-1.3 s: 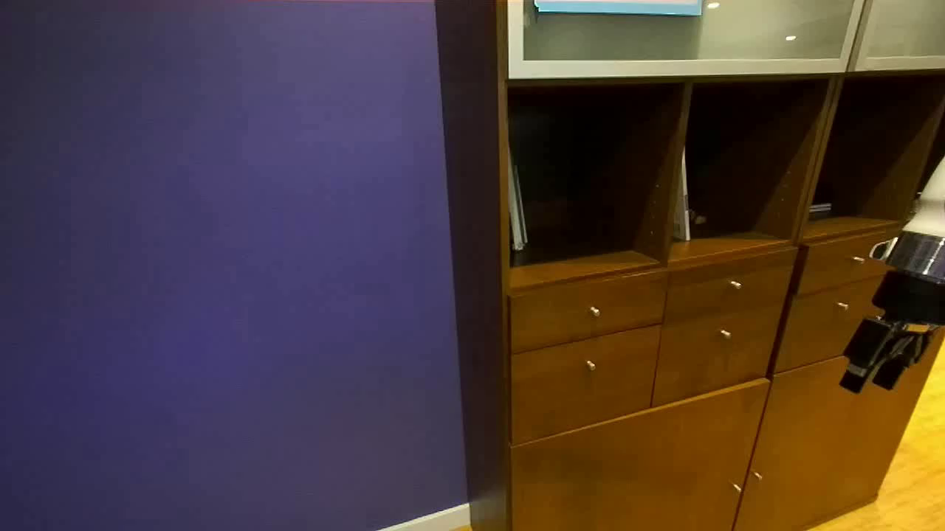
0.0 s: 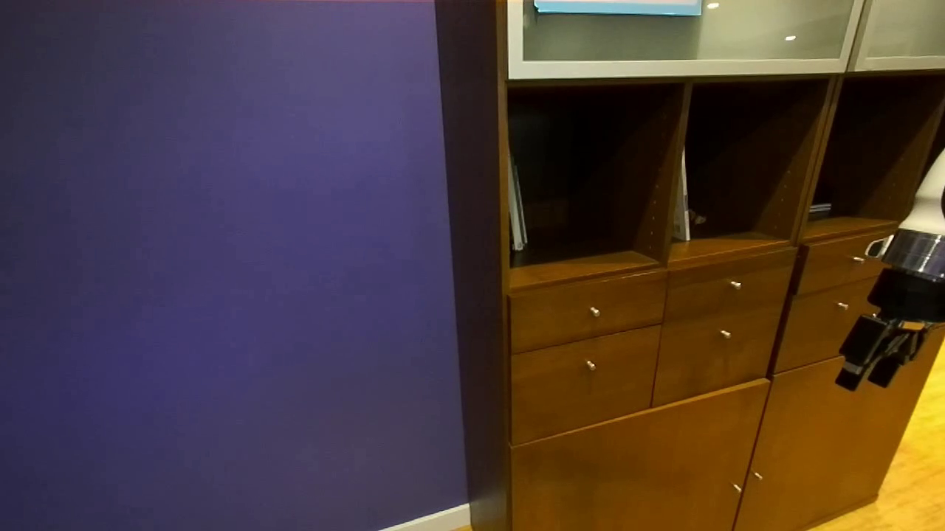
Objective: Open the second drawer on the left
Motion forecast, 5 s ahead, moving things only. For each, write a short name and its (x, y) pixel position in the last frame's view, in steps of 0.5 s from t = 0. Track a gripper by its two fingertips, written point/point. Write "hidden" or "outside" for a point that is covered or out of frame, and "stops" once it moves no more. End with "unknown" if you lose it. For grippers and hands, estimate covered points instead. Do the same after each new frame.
wooden drawer with metal knob: (585, 383) (585, 383) (585, 383) (585, 383) (585, 383) (585, 383) (585, 383) (585, 383) (585, 383) (585, 383) (598, 397)
gripper: (878, 384)/(847, 387) (823, 382)/(791, 385) (754, 378)/(711, 377) (694, 366)/(652, 370) (685, 364)/(644, 369) (663, 357)/(622, 361) (640, 363)/(598, 370) (620, 367)/(581, 374) (606, 365)/(584, 369) (594, 368)/(588, 370) (601, 375)/(595, 376)

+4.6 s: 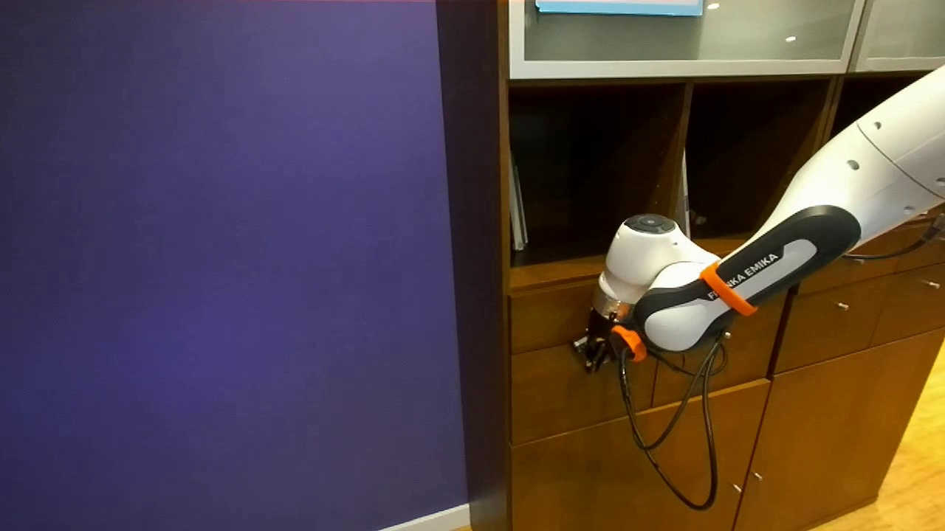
wooden drawer with metal knob: (585, 383) (601, 401) (618, 418) (626, 427) (628, 428) (628, 428) (628, 428) (628, 428) (631, 431) (634, 434) (636, 437)
gripper: (594, 369)/(588, 370) (606, 379)/(600, 381) (665, 437)/(652, 441) (741, 483)/(701, 495) (764, 389)/(711, 397) (723, 313)/(672, 317) (679, 332)/(634, 340) (663, 366)/(621, 376) (668, 391)/(626, 402) (683, 403)/(640, 416) (686, 406)/(644, 419)

